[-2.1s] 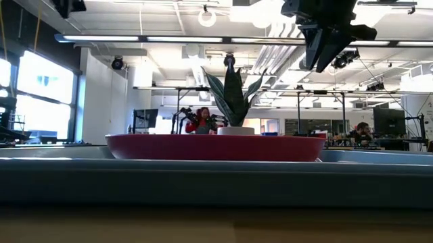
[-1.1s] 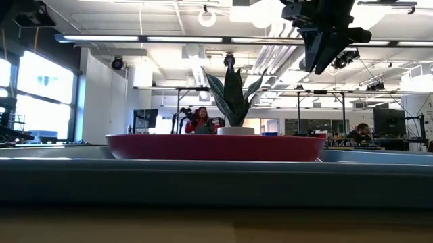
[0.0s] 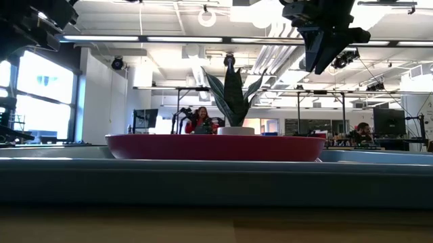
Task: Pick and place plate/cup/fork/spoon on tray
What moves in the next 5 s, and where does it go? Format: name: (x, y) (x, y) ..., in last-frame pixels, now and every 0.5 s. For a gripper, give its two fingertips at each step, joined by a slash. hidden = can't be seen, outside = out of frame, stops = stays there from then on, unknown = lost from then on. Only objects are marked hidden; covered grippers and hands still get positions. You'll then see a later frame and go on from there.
green faceted translucent cup: hidden hidden hidden (43, 62) (114, 45) (122, 63) (115, 88) (115, 99) (122, 102) (118, 113) (122, 117)
robot's left gripper: outside outside outside (37, 49)/(37, 49) (102, 43)/(102, 43) (118, 61)/(118, 61) (111, 85)/(111, 85) (116, 81)/(116, 80) (125, 90)/(125, 90) (121, 101)/(121, 101) (122, 101)/(122, 100)

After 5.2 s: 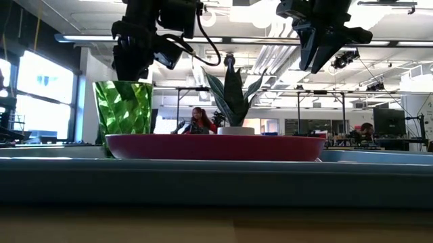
robot's left gripper: (126, 101)/(125, 101) (124, 105)/(124, 104) (125, 104)/(124, 103) (124, 89)/(123, 88) (124, 57)/(124, 54) (161, 13)/(162, 9) (166, 5)/(167, 0) stops
robot's right gripper: (305, 71)/(313, 73) (305, 71)/(314, 73) (306, 71)/(314, 73) (306, 70)/(315, 73) (326, 62)/(334, 66) (412, 26)/(417, 36) outside outside outside outside outside

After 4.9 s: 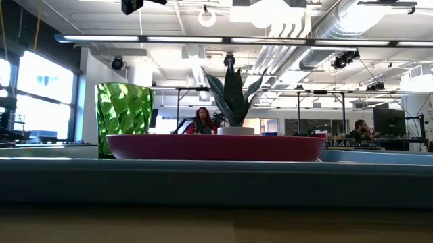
metal spoon with wooden handle: hidden hidden hidden hidden hidden (404, 114) (392, 125) (380, 136) (383, 156) (380, 163) (378, 164)
robot's right gripper: outside outside outside outside outside (390, 115)/(395, 116) (370, 117)/(375, 119) (376, 138)/(380, 138) (385, 166)/(389, 166) (385, 172)/(393, 173) (375, 173)/(393, 173)

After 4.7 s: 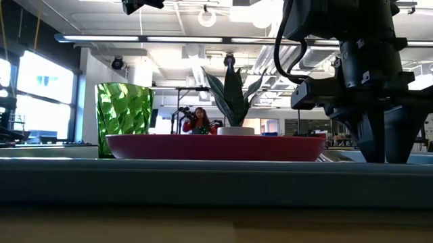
robot's left gripper: (164, 8)/(164, 4) (164, 8)/(164, 4) (164, 7)/(165, 3) outside outside (129, 5)/outside (108, 29)/(105, 24) (102, 50)/(99, 45) (105, 57)/(103, 53) (110, 59)/(108, 57) (110, 60)/(108, 57)
robot's right gripper: (380, 173)/(395, 173) (373, 172)/(392, 173) (363, 157)/(382, 158) (328, 112)/(342, 116) (277, 68)/(285, 74) (270, 73)/(278, 79) (225, 11)/(229, 22) outside outside (329, 12)/(326, 20) (331, 51)/(328, 57)

